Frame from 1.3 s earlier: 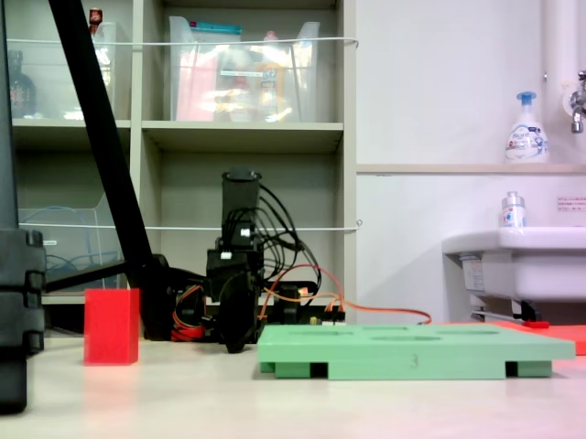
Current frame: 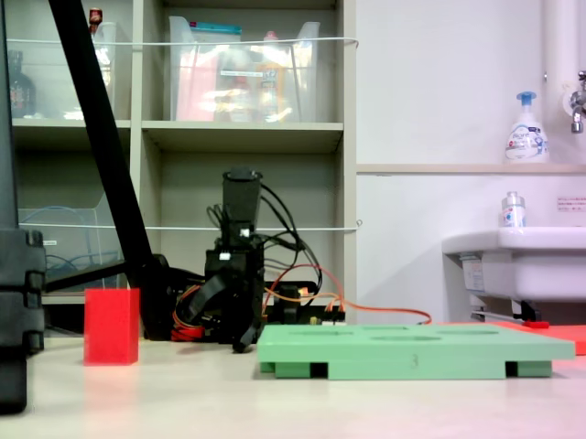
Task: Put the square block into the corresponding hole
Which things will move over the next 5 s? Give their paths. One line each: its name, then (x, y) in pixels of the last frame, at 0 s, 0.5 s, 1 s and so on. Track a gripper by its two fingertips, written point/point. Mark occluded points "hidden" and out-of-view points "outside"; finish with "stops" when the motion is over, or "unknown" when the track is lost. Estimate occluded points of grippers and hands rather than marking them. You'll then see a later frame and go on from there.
red square block: (112, 327) (112, 327) (112, 327) (112, 327) (112, 327) (116, 325) (121, 323) (175, 312) (260, 296) (345, 279) (382, 280)
black robot gripper: (188, 319)/(239, 350) (157, 285)/(219, 318) (126, 251)/(198, 286) (93, 260)/(184, 299) (55, 284)/(171, 323) (64, 302)/(163, 327) (86, 317)/(156, 327) (147, 314)/(204, 317) (232, 298)/(288, 299) (318, 283)/(371, 281) (355, 282)/(408, 280)

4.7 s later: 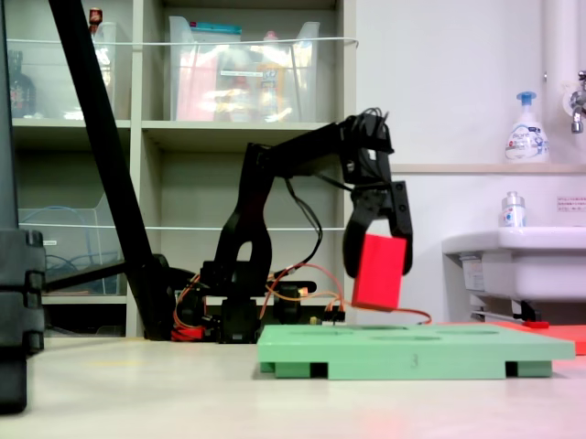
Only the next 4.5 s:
red square block: (379, 273) (384, 284) (388, 296) (389, 308) (385, 321) stops
black robot gripper: (353, 276)/(405, 273) (357, 286)/(410, 285) (362, 296)/(415, 296) (358, 296)/(417, 300) (340, 280)/(417, 295) (309, 153)/(330, 158) (241, 266)/(247, 269) (237, 349)/(239, 351) stops

